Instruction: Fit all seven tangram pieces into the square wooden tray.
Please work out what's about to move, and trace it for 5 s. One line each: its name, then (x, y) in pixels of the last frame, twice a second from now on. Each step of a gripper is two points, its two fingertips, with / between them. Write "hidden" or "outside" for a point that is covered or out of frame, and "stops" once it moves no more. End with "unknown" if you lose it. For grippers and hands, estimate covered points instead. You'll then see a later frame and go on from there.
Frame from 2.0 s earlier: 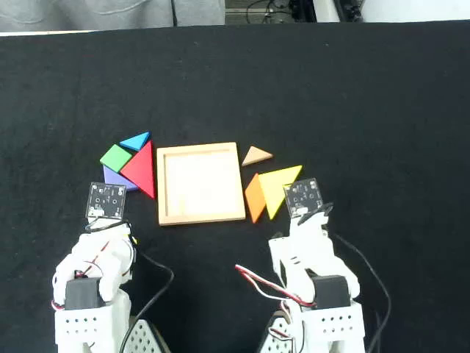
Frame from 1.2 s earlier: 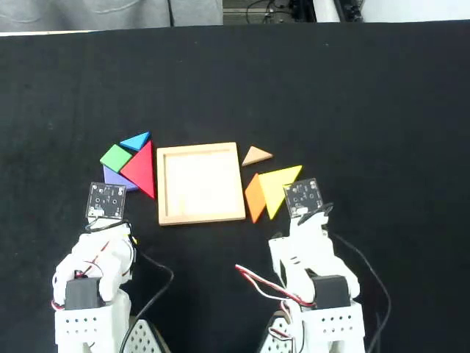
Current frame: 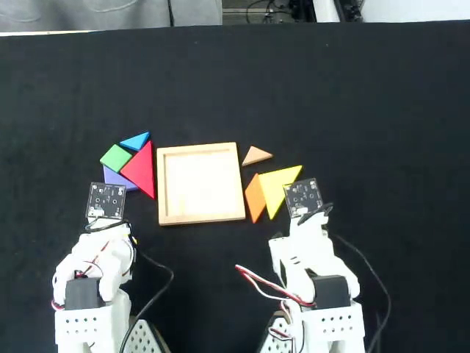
yellow large triangle: (278, 187) (278, 187) (278, 187) (278, 187) (278, 187) (278, 187) (278, 189) (278, 202) (278, 210) (276, 208) (275, 207)
left gripper: (109, 225)/(119, 227) (109, 225)/(119, 227) (103, 200)/(113, 200) (97, 195)/(107, 196) (93, 191)/(103, 192) stops
right gripper: (298, 219)/(308, 217) (293, 219)/(303, 217) (273, 223)/(283, 218) (282, 186)/(299, 178) (293, 156)/(315, 146) (307, 160)/(332, 151) (300, 173)/(323, 163) (293, 194)/(309, 174) (288, 207)/(300, 180) (287, 208)/(296, 181) (286, 210)/(292, 182)

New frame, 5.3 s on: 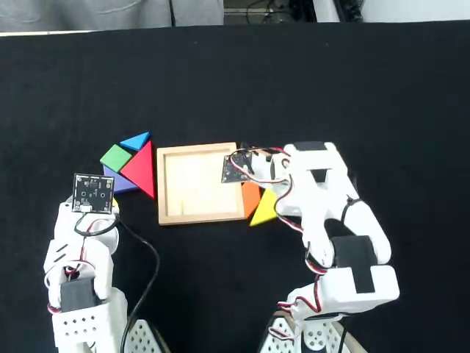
yellow large triangle: (274, 206) (271, 213) (269, 219) (270, 221) (270, 221) (270, 222) (271, 220) (271, 216) (272, 215) (274, 212) (279, 205)
right gripper: (285, 211)/(289, 182) (282, 218)/(284, 190) (278, 224)/(278, 197) (276, 228)/(276, 204) (275, 226)/(276, 203) (275, 225)/(277, 202) (272, 219)/(277, 196) (268, 211)/(275, 187) (267, 217)/(278, 192) (272, 222)/(285, 197) (277, 215)/(293, 193)

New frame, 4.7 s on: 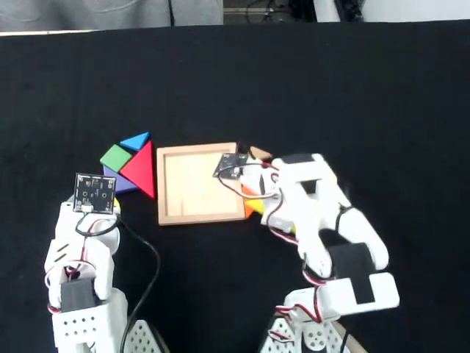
yellow large triangle: (275, 210) (282, 202) (283, 199) (283, 198) (283, 198) (284, 197) (250, 189) (228, 191) (212, 196) (200, 201) (203, 203)
left gripper: (94, 191)/(104, 192) (95, 191)/(105, 192) (95, 191)/(105, 192) (95, 191)/(105, 192) (95, 191)/(105, 192) (95, 191)/(105, 192) (95, 191)/(105, 192) (91, 191)/(102, 192) (87, 192)/(97, 192) stops
right gripper: (275, 221)/(289, 196) (279, 211)/(296, 190) (280, 208)/(297, 188) (280, 206)/(297, 186) (280, 206)/(297, 186) (280, 205)/(297, 185) (245, 199)/(259, 176) (226, 195)/(237, 173) (212, 191)/(222, 173) (200, 184)/(210, 171) (201, 190)/(211, 176)

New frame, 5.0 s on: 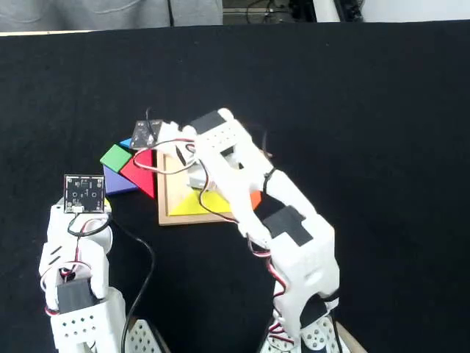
orange parallelogram: (251, 194) (251, 194) (253, 194) (259, 192) (258, 193) (256, 192) (257, 188) (264, 190) (267, 192) (233, 185) (226, 188)
right gripper: (201, 190)/(211, 176) (246, 170)/(262, 158) (255, 191)/(272, 180) (268, 193)/(286, 181) (255, 199)/(275, 186) (249, 200)/(268, 187) (250, 195)/(266, 184) (257, 196)/(272, 185) (260, 196)/(275, 185) (224, 188)/(242, 180) (218, 190)/(236, 183)

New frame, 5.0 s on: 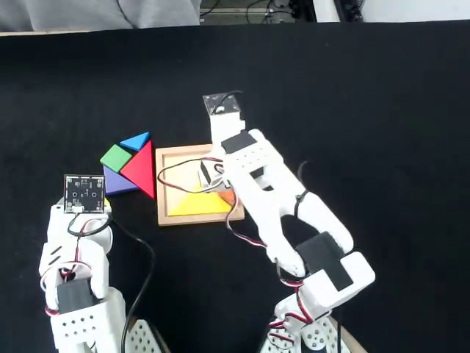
tan small triangle: hidden hidden hidden hidden hidden hidden hidden (256, 155) (256, 155) (260, 172) (259, 172)
right gripper: (218, 190)/(236, 183) (217, 168)/(236, 161) (209, 174)/(226, 164) (211, 177)/(228, 168) (219, 166)/(236, 156) (213, 187)/(229, 176) (220, 175)/(236, 165) (269, 156)/(285, 149) (252, 162)/(268, 152) (258, 170)/(274, 161) (268, 181)/(284, 172)

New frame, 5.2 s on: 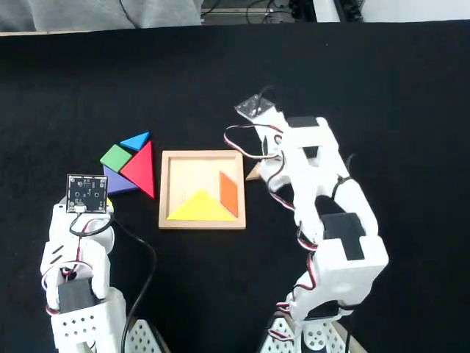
tan small triangle: (258, 172) (256, 172) (253, 166) (251, 162) (253, 164) (270, 172) (281, 177) stops
right gripper: (272, 185)/(289, 176) (267, 178)/(283, 169) (264, 165)/(280, 157) (255, 157)/(272, 150) (250, 161)/(267, 153) (268, 165)/(285, 159) (283, 174)/(302, 176) (283, 175)/(301, 181) (277, 169)/(295, 177) stops

